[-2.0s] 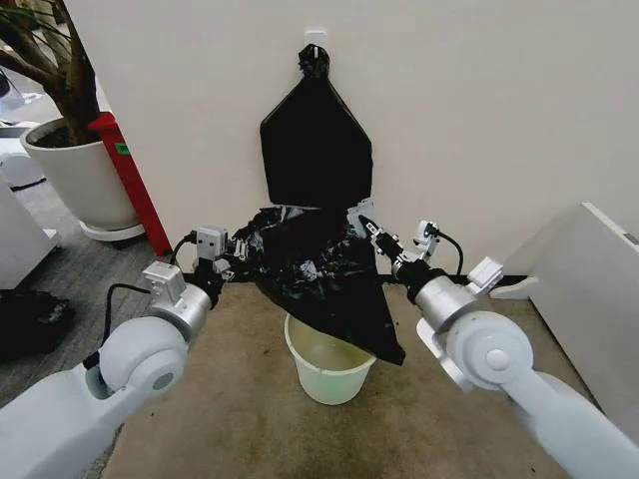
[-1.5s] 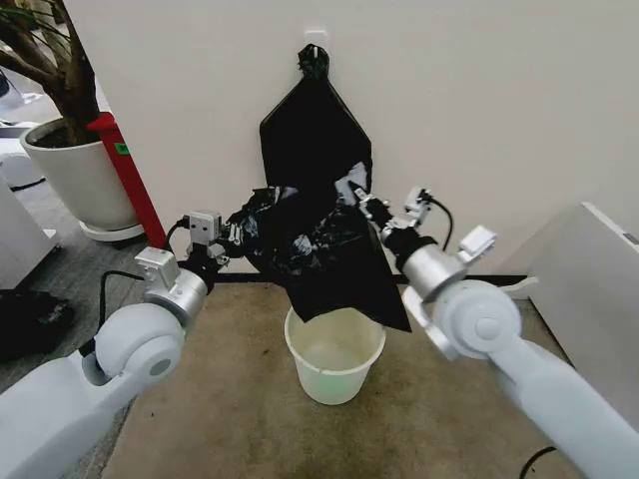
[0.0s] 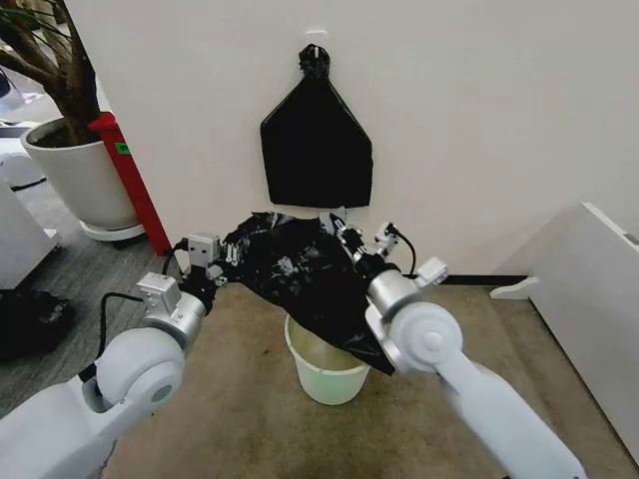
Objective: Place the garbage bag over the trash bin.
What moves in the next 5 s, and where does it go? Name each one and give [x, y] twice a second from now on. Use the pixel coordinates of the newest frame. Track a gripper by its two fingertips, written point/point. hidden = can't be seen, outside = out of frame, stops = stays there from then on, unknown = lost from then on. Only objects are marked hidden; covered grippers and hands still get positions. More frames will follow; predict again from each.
black garbage bag: [310, 277] [313, 284] [316, 290] [319, 296] [299, 268] [287, 248] [308, 261] [323, 276] [329, 298] [324, 310] [326, 320]
robot's left gripper: [240, 229]/[240, 229] [234, 219]/[234, 219] [229, 222]/[229, 222] [243, 245]/[243, 245] [216, 215]/[216, 215] [215, 205]/[215, 205] [233, 212]/[233, 212] [261, 221]/[261, 221] [273, 274]/[273, 274] [263, 313]/[263, 313] [265, 332]/[265, 332]
robot's right gripper: [334, 214]/[334, 214] [337, 197]/[337, 197] [333, 211]/[333, 210] [366, 231]/[366, 231] [332, 195]/[332, 195] [329, 191]/[329, 191] [364, 224]/[364, 224] [385, 227]/[385, 227] [385, 273]/[385, 273] [385, 295]/[385, 295] [393, 323]/[393, 323]

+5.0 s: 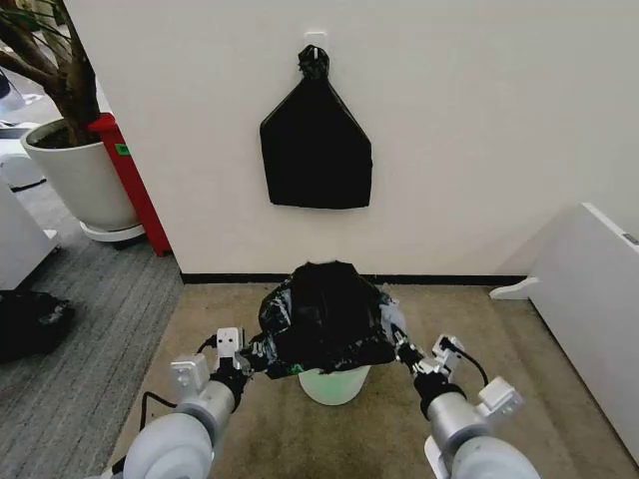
black garbage bag: [326, 320] [328, 339] [329, 344] [329, 341] [329, 345] [328, 347] [322, 347] [315, 350] stops
robot's left gripper: [265, 332]/[265, 332] [261, 352]/[262, 352] [271, 362]/[271, 362] [269, 352]/[269, 352] [279, 362]/[279, 362] [277, 365]/[277, 365] [248, 361]/[264, 358] [228, 360]/[266, 366] [236, 349]/[272, 368] [240, 364]/[280, 384] [241, 349]/[273, 363]
robot's right gripper: [393, 323]/[393, 323] [400, 365]/[400, 365] [398, 365]/[397, 365] [390, 345]/[390, 345] [383, 346]/[383, 346] [384, 349]/[384, 349] [396, 357]/[383, 352] [408, 365]/[378, 355] [407, 360]/[375, 350] [404, 355]/[373, 345] [399, 357]/[368, 347]

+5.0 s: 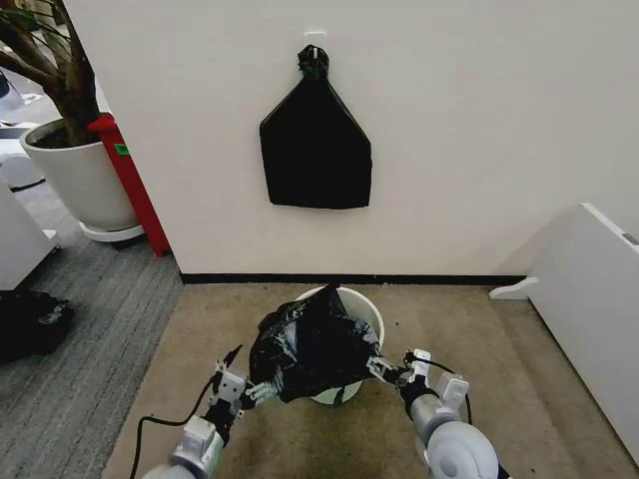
black garbage bag: [312, 348] [312, 347] [313, 345] [312, 345] [313, 345] [316, 345] [319, 343] [324, 345] [325, 349] stops
robot's left gripper: [241, 349]/[273, 363] [246, 354]/[260, 358] [247, 353]/[247, 353] [252, 360]/[252, 360] [253, 359]/[253, 359] [253, 358]/[254, 358] [255, 357]/[255, 357] [256, 364]/[256, 364] [255, 382]/[255, 382] [257, 374]/[257, 374] [270, 380]/[271, 380]
robot's right gripper: [399, 357]/[368, 347] [407, 355]/[375, 344] [421, 353]/[389, 339] [413, 341]/[378, 329] [407, 338]/[373, 330] [393, 341]/[372, 334] [386, 341]/[383, 340] [397, 331]/[397, 331] [405, 347]/[405, 347] [396, 335]/[396, 335] [396, 335]/[395, 335]

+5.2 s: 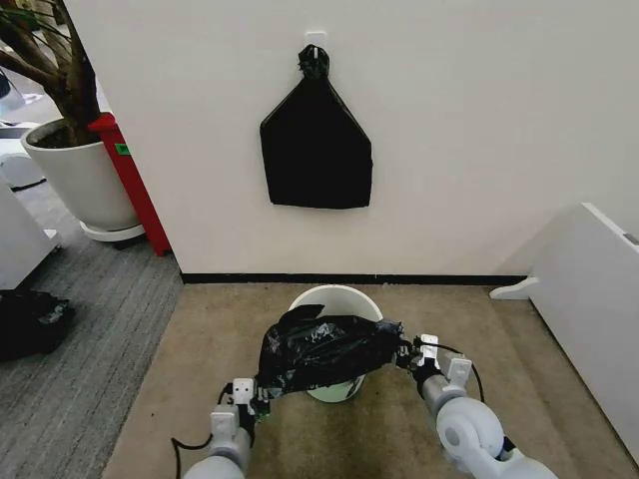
black garbage bag: [323, 351] [323, 355] [324, 357] [324, 355] [324, 353] [322, 347] [322, 344] [324, 331] [326, 330] [323, 336] [325, 330]
robot's left gripper: [257, 377]/[264, 377] [234, 370]/[263, 378] [253, 370]/[289, 394] [280, 383]/[312, 420] [266, 359]/[303, 387] [247, 345]/[285, 364] [230, 342]/[269, 351] [224, 343]/[262, 352] [223, 341]/[260, 352] [223, 340]/[260, 352] [215, 343]/[251, 355]
robot's right gripper: [398, 338]/[397, 338] [414, 341]/[394, 338] [423, 342]/[389, 336] [422, 341]/[388, 335] [420, 338]/[385, 332] [420, 342]/[385, 336] [414, 329]/[384, 317] [410, 322]/[389, 298] [418, 316]/[391, 299] [417, 322]/[388, 307] [427, 319]/[403, 297]

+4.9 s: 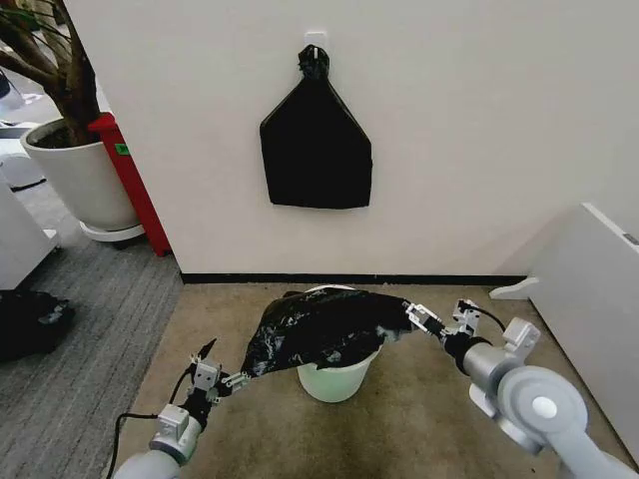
black garbage bag: [323, 328] [329, 334] [333, 343] stops
robot's left gripper: [215, 342]/[251, 354] [213, 345]/[249, 357] [233, 347]/[269, 364] [239, 343]/[275, 364] [239, 342]/[274, 362] [237, 337]/[272, 355] [238, 336]/[274, 356] [241, 336]/[277, 356] stops
robot's right gripper: [427, 319]/[402, 299] [434, 319]/[411, 295] [443, 308]/[410, 304] [427, 318]/[404, 289] [439, 310]/[411, 290] [382, 298]/[350, 315] [354, 298]/[329, 334] [329, 306]/[300, 340] [297, 332]/[259, 335] [294, 337]/[273, 337] [284, 336]/[282, 336]

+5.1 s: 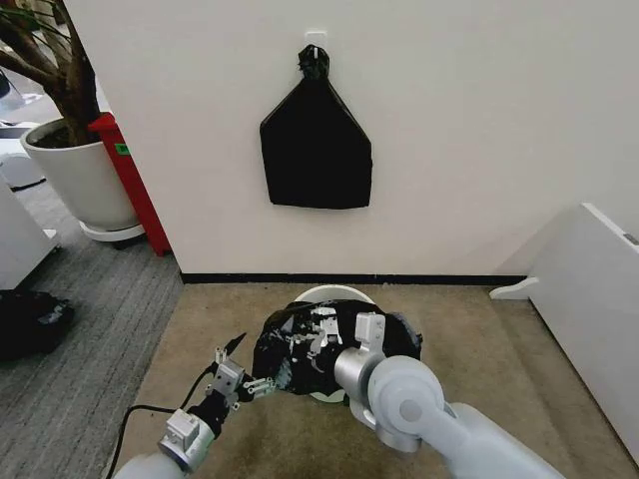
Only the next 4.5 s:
black garbage bag: [335, 348] [335, 347] [335, 346] [334, 347] [334, 347] [334, 347] [334, 347] [334, 347] [334, 346] [329, 317]
pale green trash bin: [333, 342] [333, 342] [333, 342] [333, 342] [333, 342] [333, 342] [333, 342] [333, 342] [333, 341] [337, 304]
robot's left gripper: [245, 337]/[281, 358] [260, 344]/[295, 371] [248, 331]/[286, 352] [234, 319]/[274, 336] [180, 297]/[227, 298] [155, 325]/[203, 315] [146, 325]/[194, 313] [142, 322]/[191, 309] [140, 316]/[189, 305] [147, 313]/[196, 302]
robot's right gripper: [282, 332]/[282, 332] [280, 308]/[280, 308] [291, 319]/[289, 319] [325, 311]/[303, 308] [377, 246]/[345, 254] [364, 265]/[343, 282] [359, 276]/[342, 296] [356, 297]/[344, 309] [350, 301]/[348, 303] [359, 274]/[359, 274]

